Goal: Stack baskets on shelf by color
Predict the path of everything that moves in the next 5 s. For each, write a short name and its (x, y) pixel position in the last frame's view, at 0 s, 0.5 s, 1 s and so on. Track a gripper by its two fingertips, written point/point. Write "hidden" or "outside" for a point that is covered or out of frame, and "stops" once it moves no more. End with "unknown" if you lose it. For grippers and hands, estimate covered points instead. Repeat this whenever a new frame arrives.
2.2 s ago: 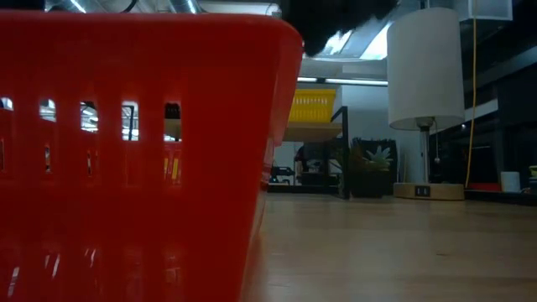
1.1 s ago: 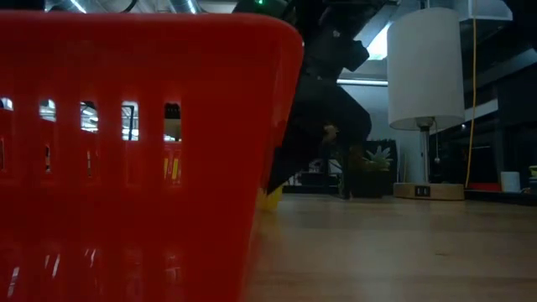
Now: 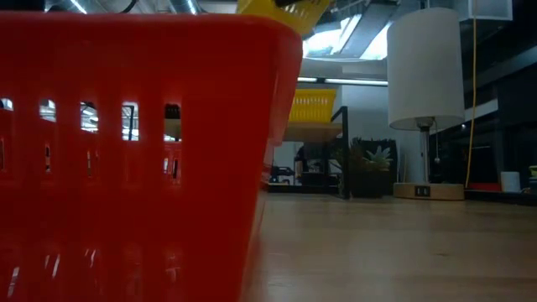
yellow plastic basket: (281, 10) (297, 53) (310, 79) (308, 83) (306, 78) (310, 72) (311, 77) (311, 87) (310, 90) (307, 86) (308, 93)
robot's right gripper: (276, 6)/(276, 6) (293, 58)/(293, 58) (303, 89)/(303, 89) (303, 89)/(303, 89) (305, 68)/(305, 70) (308, 80)/(309, 81) (308, 71)/(308, 71) (305, 67)/(305, 66) (318, 74)/(317, 73) (316, 71)/(316, 71) (315, 70)/(315, 70)

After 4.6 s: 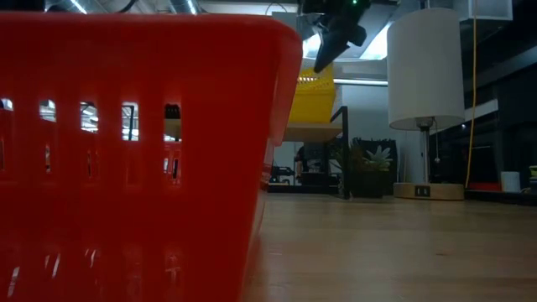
yellow plastic basket: (306, 86) (308, 94) (310, 101) stops
red plastic basket: hidden hidden hidden hidden hidden hidden hidden (372, 185) (351, 185) (315, 185) (315, 185)
robot's right gripper: (317, 71)/(317, 70) (315, 70)/(315, 70) (318, 70)/(318, 69) (323, 59)/(324, 57) (349, 55)/(349, 59) outside outside (494, 251)/(482, 247) (314, 156)/(312, 157) (460, 116)/(438, 128) (442, 197)/(430, 196)

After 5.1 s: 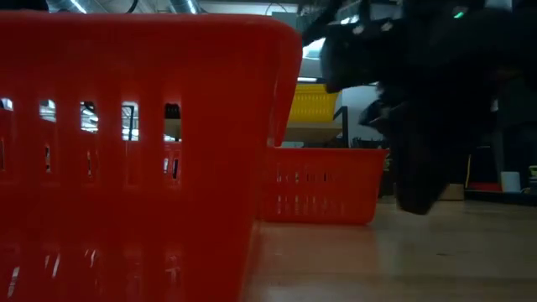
red plastic basket: (315, 185) (274, 184) (275, 184) (274, 183) (275, 182) (275, 182) (274, 181) (273, 175) (273, 164) (227, 13) hidden
robot's left gripper: (136, 84)/(134, 82) (136, 84)/(134, 82) (119, 45)/(118, 44) (109, 1)/(109, 0) outside outside (65, 26)/(64, 25) (69, 65)/(69, 65) (119, 66)/(119, 66) stops
robot's right gripper: (415, 212)/(406, 209) (338, 195)/(336, 191) (380, 159)/(372, 160) (297, 183)/(296, 181) (285, 135)/(283, 135) (290, 156)/(289, 154) (292, 169)/(290, 167) (298, 183)/(296, 181) (283, 163)/(283, 163) outside (250, 55)/(250, 55)

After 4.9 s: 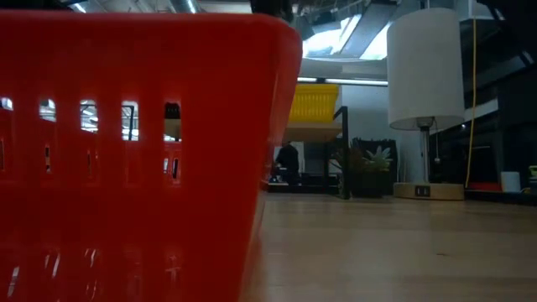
red plastic basket: (109, 164) (109, 164) (109, 164) (109, 164) (109, 164) (109, 164) (109, 164) (174, 172) (260, 183) stops
robot's right gripper: (245, 42)/(245, 42) (252, 65)/(252, 65) (253, 79)/(253, 79) (259, 81)/(259, 82) (259, 81)/(260, 82) (237, 12)/(239, 23) outside (232, 183)/(239, 189) (263, 175)/(265, 172) (249, 114)/(252, 119) (263, 126)/(265, 128)

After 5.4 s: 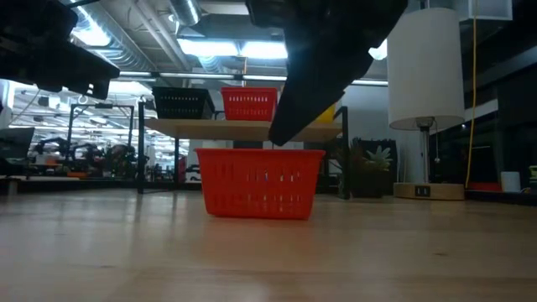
red plastic basket: (260, 183) (267, 177) (284, 172) (232, 35) (220, 29) (238, 53) (256, 77) (252, 92) (251, 100) stops
robot's right gripper: (273, 142)/(276, 144) (288, 176)/(289, 176) (287, 183)/(287, 183) (236, 35)/(236, 35) (220, 27)/(220, 27) (244, 67)/(244, 67) (256, 78)/(256, 78) (256, 78)/(257, 79) (249, 61)/(252, 63) (239, 78)/(242, 78) (228, 87)/(232, 87)

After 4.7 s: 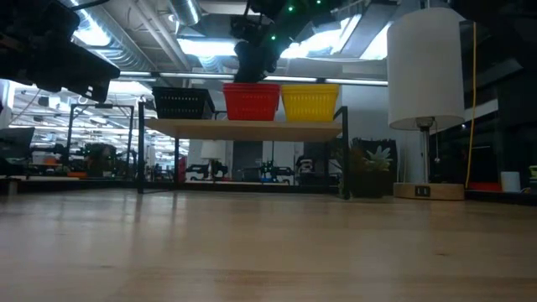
robot's right gripper: (233, 89)/(236, 89) (227, 85)/(230, 85) (248, 61)/(249, 65) (249, 98)/(251, 98) (241, 93)/(245, 93) (268, 57)/(269, 62) (294, 101)/(291, 105) (433, 97)/(423, 107) (432, 69)/(424, 80) (442, 65)/(432, 76) (441, 62)/(430, 73)

